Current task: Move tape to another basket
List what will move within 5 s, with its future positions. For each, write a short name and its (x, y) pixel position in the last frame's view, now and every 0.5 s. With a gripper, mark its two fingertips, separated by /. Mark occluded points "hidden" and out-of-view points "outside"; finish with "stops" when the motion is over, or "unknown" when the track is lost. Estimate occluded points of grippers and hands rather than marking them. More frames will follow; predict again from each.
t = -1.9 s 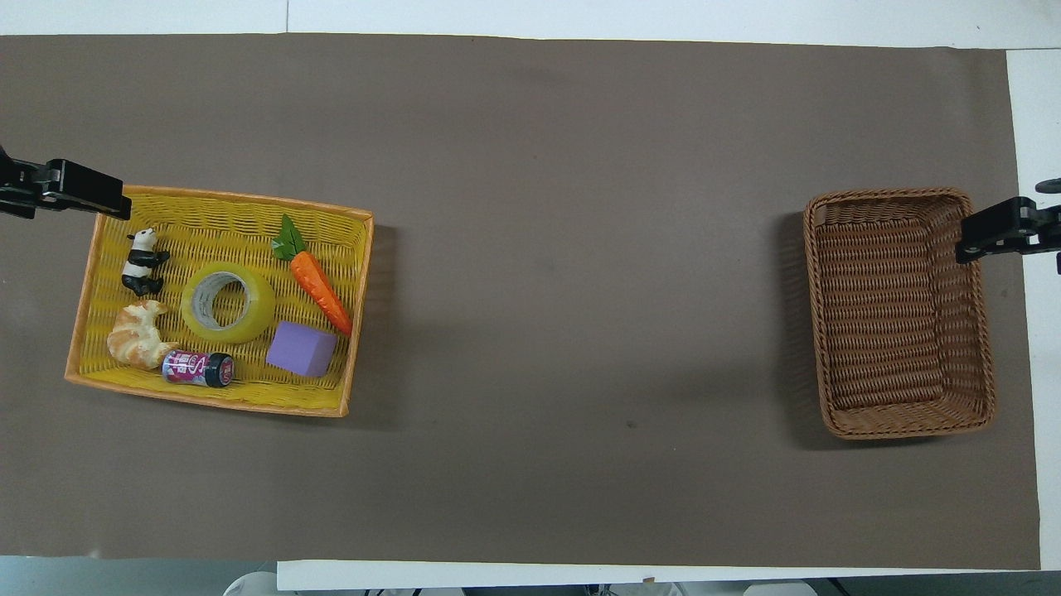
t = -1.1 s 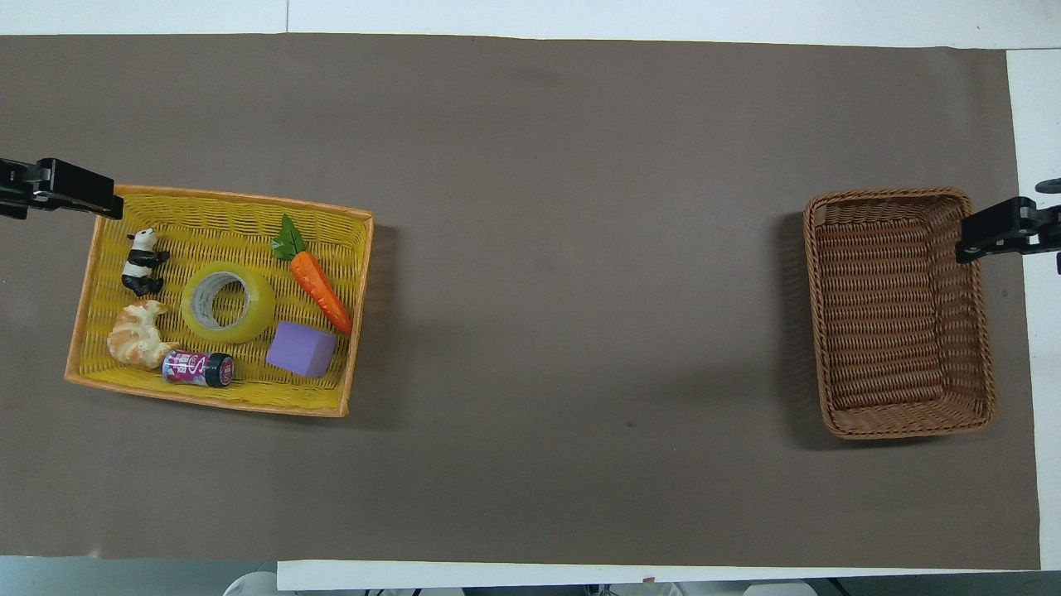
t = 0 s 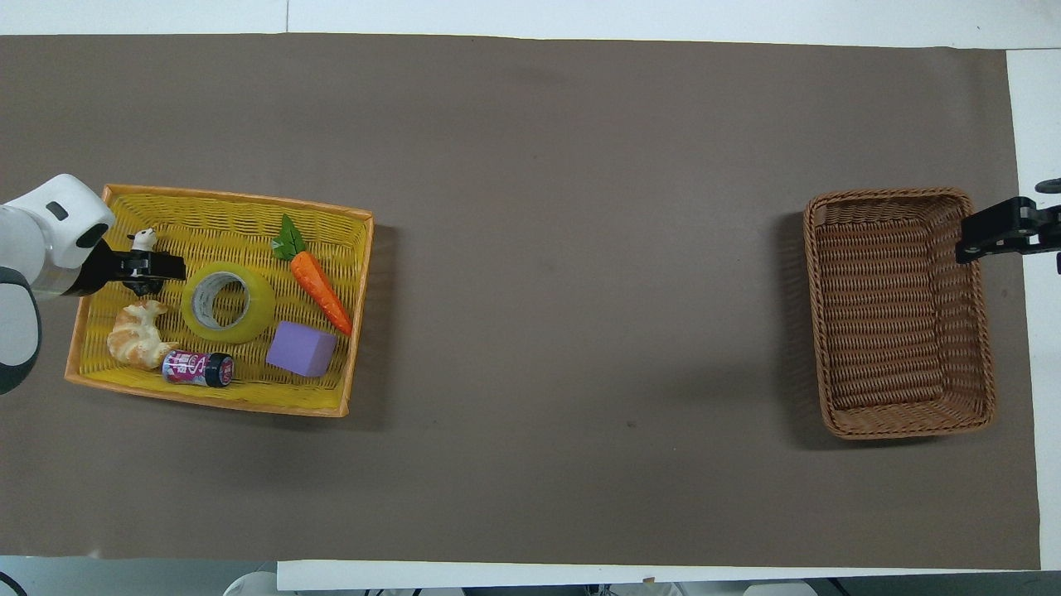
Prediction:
yellow tape roll: (227, 301) (227, 301) (227, 301) (227, 301) (227, 301) (231, 304) (203, 255) (332, 244) (464, 250) (481, 247) (481, 245)
robot's left gripper: (179, 272)/(114, 274) (201, 296)/(139, 297) (206, 298)/(165, 298) (222, 301)/(185, 301) (224, 307)/(190, 308) (215, 307)/(199, 308) (177, 265)/(162, 266) (307, 242)/(292, 246) (456, 263)/(441, 268) stops

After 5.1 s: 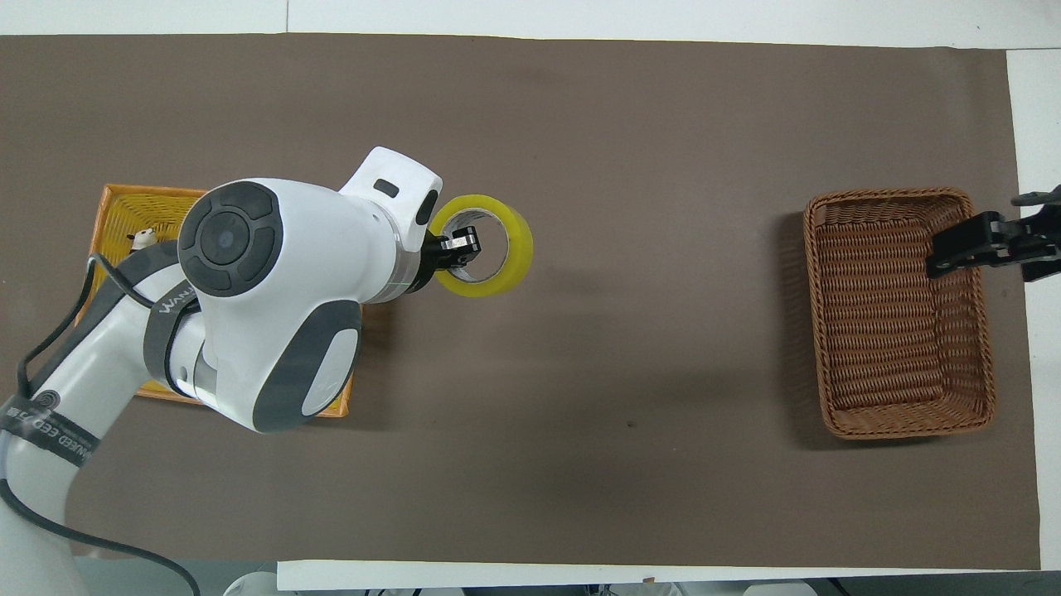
robot's right gripper: (1026, 271)/(936, 267) (837, 266)/(787, 255) (687, 251)/(652, 235) (599, 245)/(572, 227) (576, 249)/(548, 231) (566, 255)/(537, 248) (536, 270)/(501, 270) (544, 266)/(511, 264) (537, 266)/(512, 261) stops

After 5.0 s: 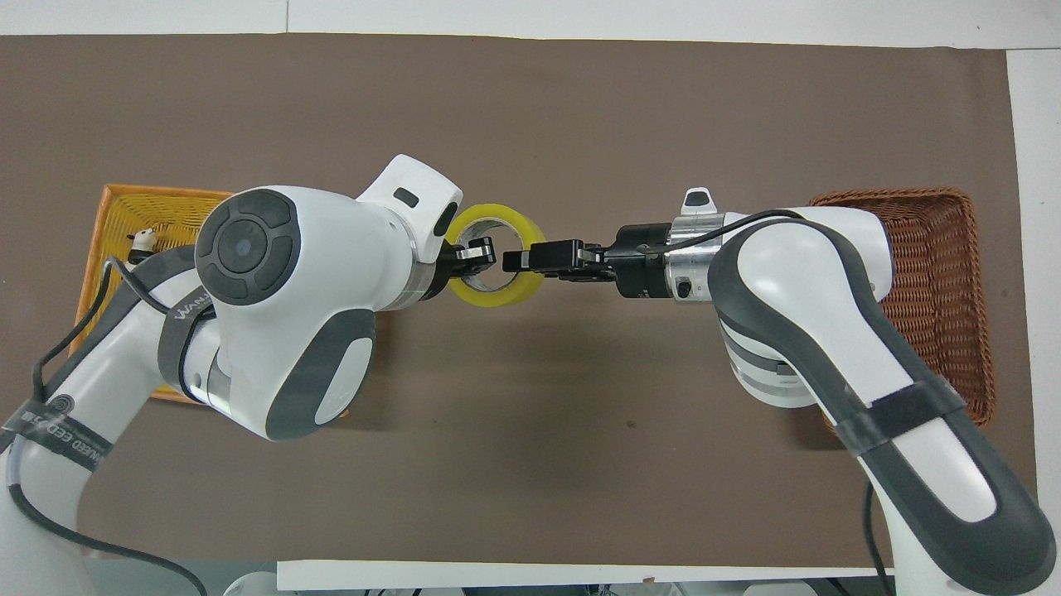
yellow tape roll: (494, 255) (496, 249) (565, 229) (724, 244) (834, 276) (881, 311) (886, 323) stops
robot's left gripper: (471, 263)/(456, 267) (442, 233)/(389, 249) (241, 167)/(171, 192) (84, 178)/(17, 204) (94, 179)/(27, 203) (90, 189)/(18, 209) (95, 207)/(13, 214) (98, 220)/(12, 221) (80, 236)/outside stops
robot's right gripper: (532, 267)/(513, 262) (533, 264)/(515, 258) (596, 247)/(584, 237) (740, 253)/(735, 242) (859, 288)/(854, 280) (906, 320)/(900, 319) (906, 326)/(900, 325) (905, 327)/(898, 328) (915, 323)/(901, 325) (941, 305)/(920, 313) (954, 278)/(911, 290)

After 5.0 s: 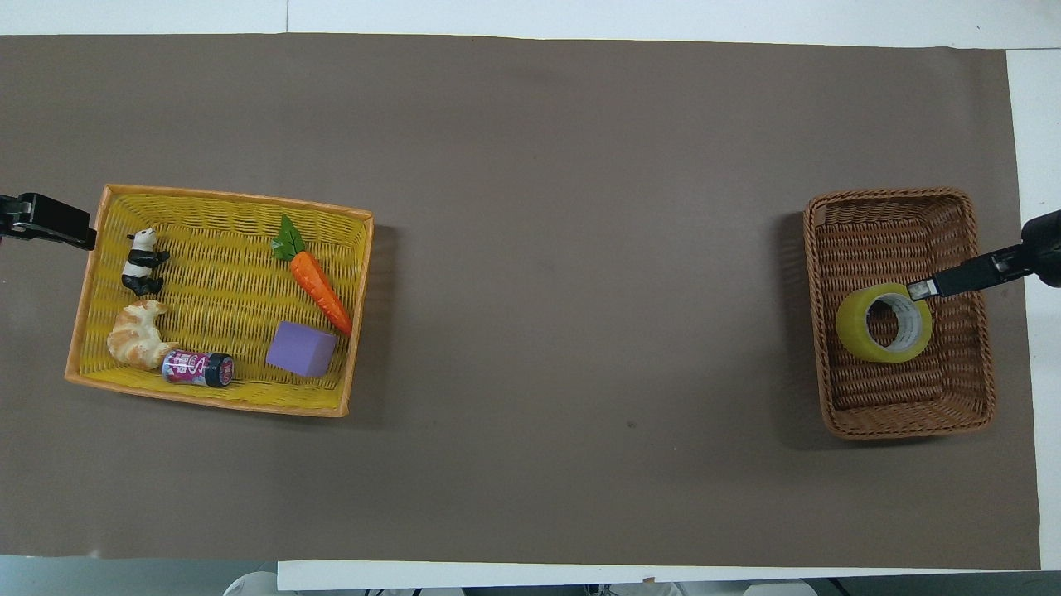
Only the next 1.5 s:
robot's right gripper: (953, 279)/(912, 291) (1012, 276)/(941, 287) (1059, 266)/(971, 274) outside/(977, 267)

